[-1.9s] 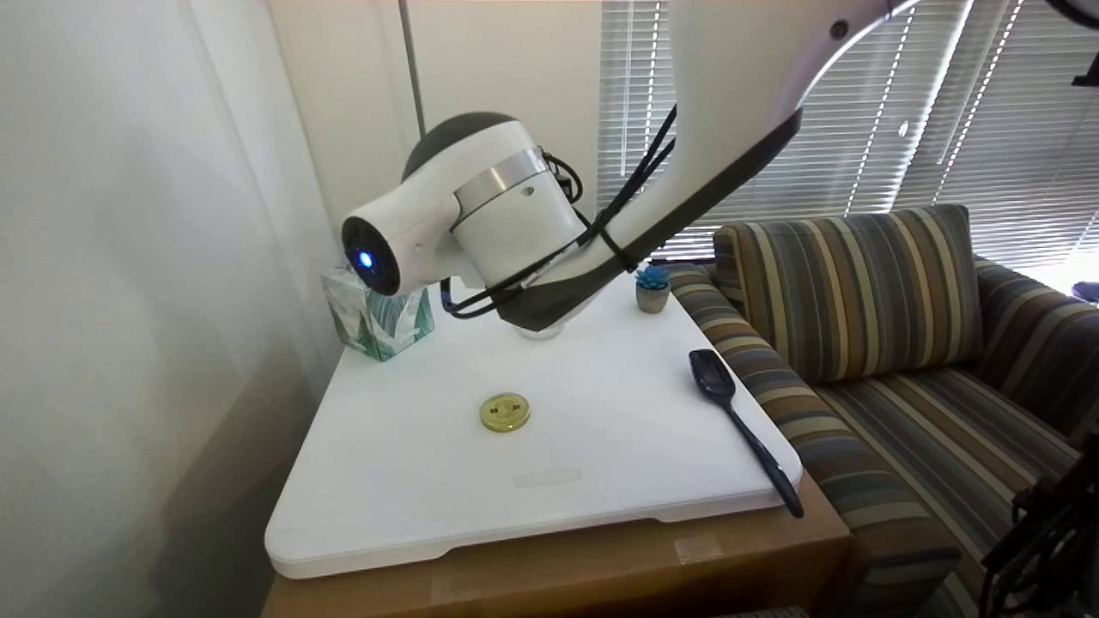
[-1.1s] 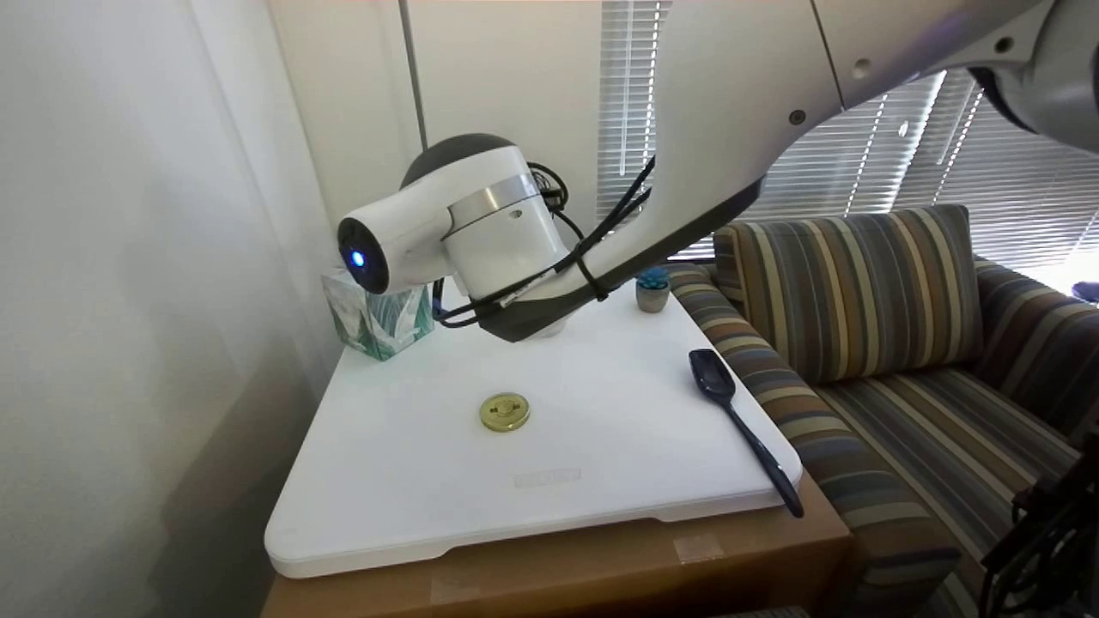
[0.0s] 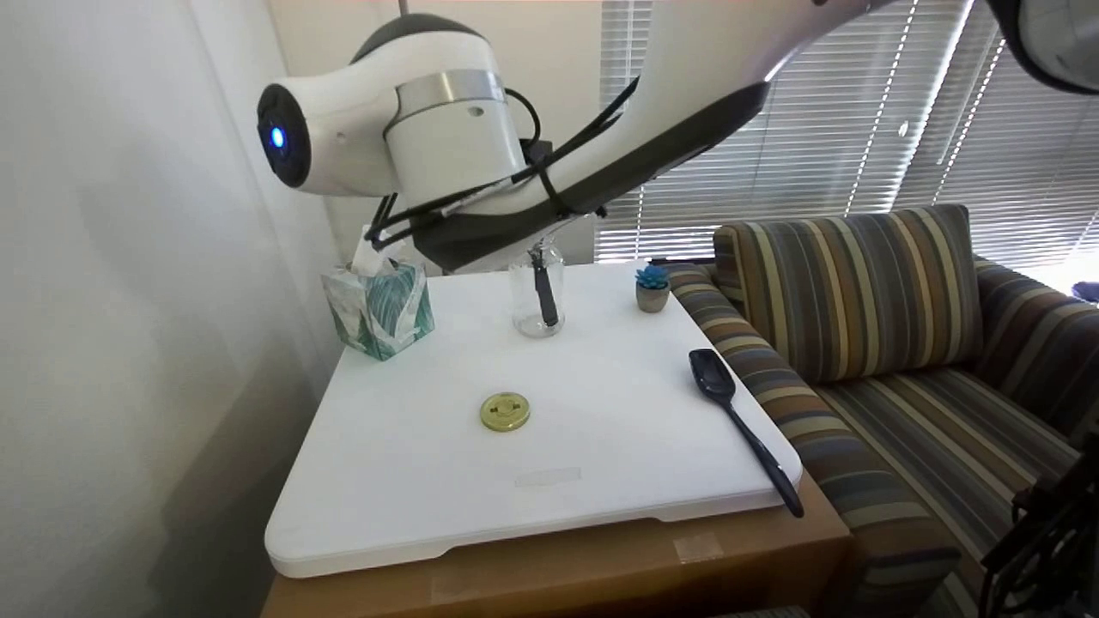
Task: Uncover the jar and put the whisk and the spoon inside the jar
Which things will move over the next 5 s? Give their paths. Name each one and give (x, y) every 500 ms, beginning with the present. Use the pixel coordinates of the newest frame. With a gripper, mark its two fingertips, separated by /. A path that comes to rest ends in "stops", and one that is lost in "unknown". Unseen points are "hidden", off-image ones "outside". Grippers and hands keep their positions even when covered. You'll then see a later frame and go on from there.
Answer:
gripper: (541, 157)/(487, 160) (547, 151)/(493, 148) (541, 174)/(484, 167) (545, 180)/(487, 173) (553, 199)/(498, 189) (587, 206)/(529, 195) (644, 237)/(583, 223) (695, 281)/(630, 269) (732, 311)/(666, 301) (726, 333)/(666, 318) (713, 348)/(658, 333)

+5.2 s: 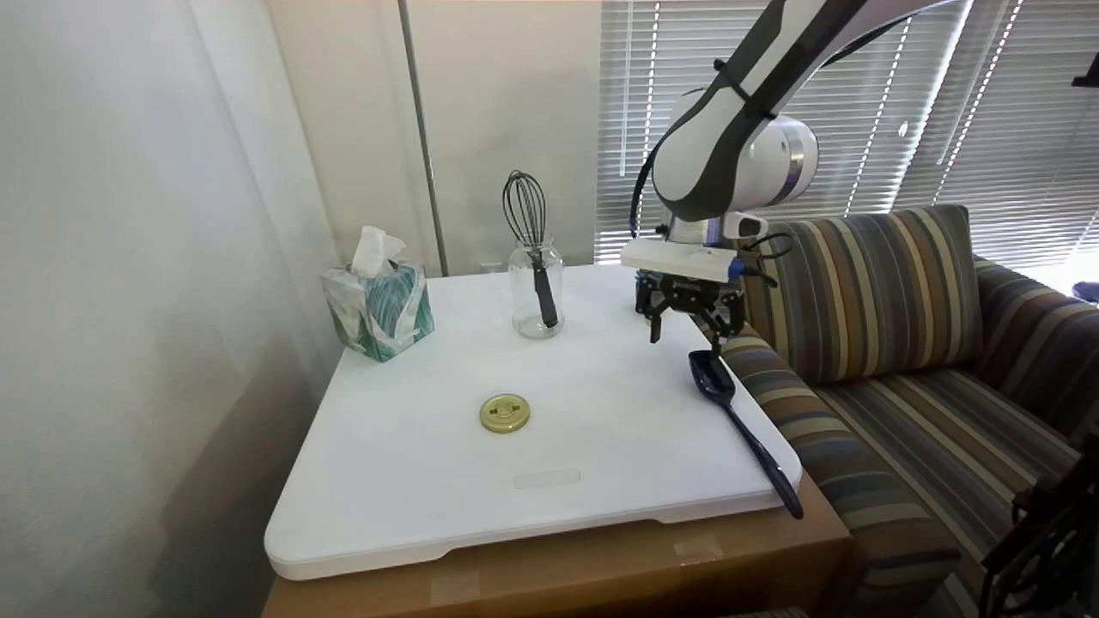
black serving spoon: (742, 426) (742, 426) (742, 426) (742, 426) (743, 424) (749, 417) (756, 409) (725, 364) (690, 320) (657, 273) (625, 218)
gripper: (714, 354)/(658, 340) (726, 350)/(668, 342) (734, 352)/(675, 346) (736, 359)/(679, 353) (721, 367)/(681, 361) (707, 367)/(695, 365) (710, 359)/(701, 358) (694, 309)/(687, 308) (666, 253)/(661, 252) (648, 212)/(643, 210) (622, 148)/(617, 145)

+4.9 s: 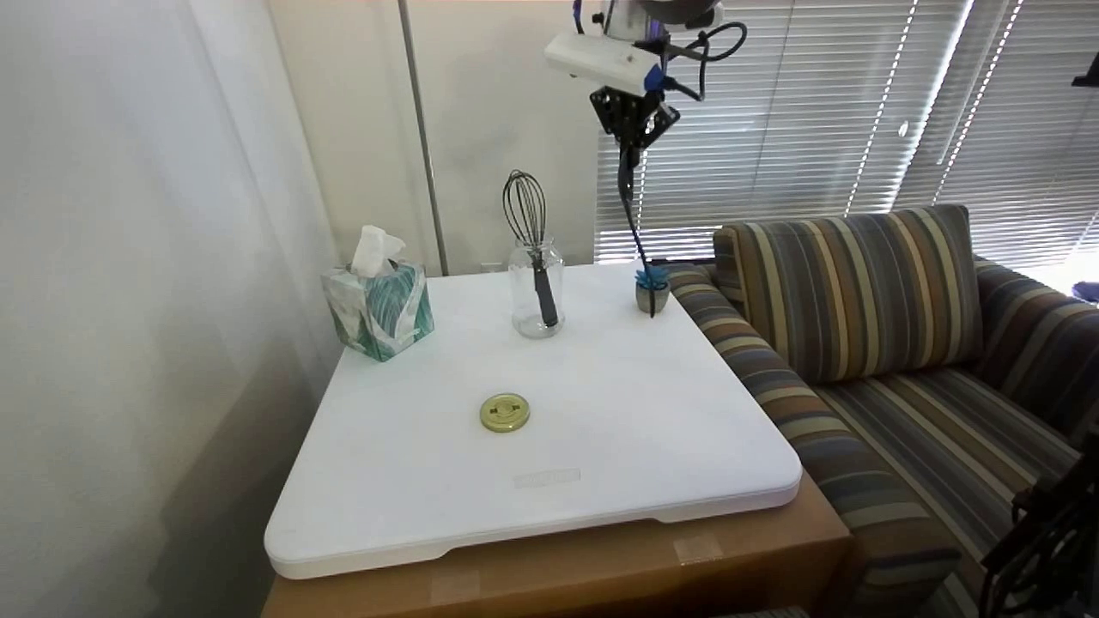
black serving spoon: (635, 230) (597, 179) (584, 139) (567, 137) (549, 141) (556, 160) (563, 189) (565, 238) (569, 270) stops
clear glass jar: (538, 288) (538, 288) (538, 288) (533, 289) (527, 290) (533, 293) (548, 300) (557, 306) stops
black wire whisk: (534, 247) (534, 247) (534, 247) (530, 248) (525, 249) (532, 252) (548, 256) (554, 262) stops
gripper: (630, 165)/(625, 163) (600, 113)/(596, 109) (590, 76)/(586, 72) (567, 40)/(563, 35) (565, 71)/(561, 66) (575, 87)/(571, 83) (579, 118)/(575, 113) (577, 178)/(572, 174) (580, 208)/(573, 202) (586, 207)/(556, 180) (597, 172)/(551, 134)

